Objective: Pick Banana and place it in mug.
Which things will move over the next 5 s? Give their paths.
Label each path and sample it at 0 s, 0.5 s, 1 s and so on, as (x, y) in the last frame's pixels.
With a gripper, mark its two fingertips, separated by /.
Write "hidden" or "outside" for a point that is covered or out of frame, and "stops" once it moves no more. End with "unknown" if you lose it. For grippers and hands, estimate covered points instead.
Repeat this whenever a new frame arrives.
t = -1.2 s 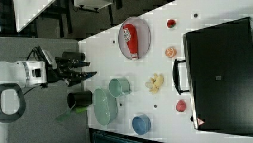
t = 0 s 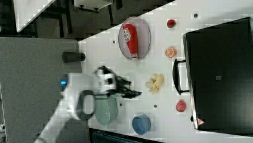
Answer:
yellow peeled toy banana: (155, 83) (155, 83) (157, 83) (149, 85) (139, 89) (129, 92) (106, 94) (102, 96) (109, 98) (115, 91) (117, 88)
black two-finger gripper: (132, 83)/(142, 93) (151, 88)/(158, 91) (157, 84)/(161, 85) (149, 85)/(153, 86) (138, 87)/(141, 88) (127, 89)/(130, 91) (103, 91)/(106, 92) (98, 93)/(101, 95) (106, 95)/(109, 98) (105, 92)/(112, 98) (101, 89)/(110, 99)

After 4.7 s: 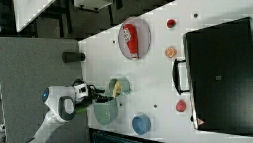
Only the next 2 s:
black two-finger gripper: (105, 91)/(113, 98) (99, 88)/(108, 99) (93, 84)/(102, 100) (87, 81)/(96, 100) (84, 79)/(91, 101)

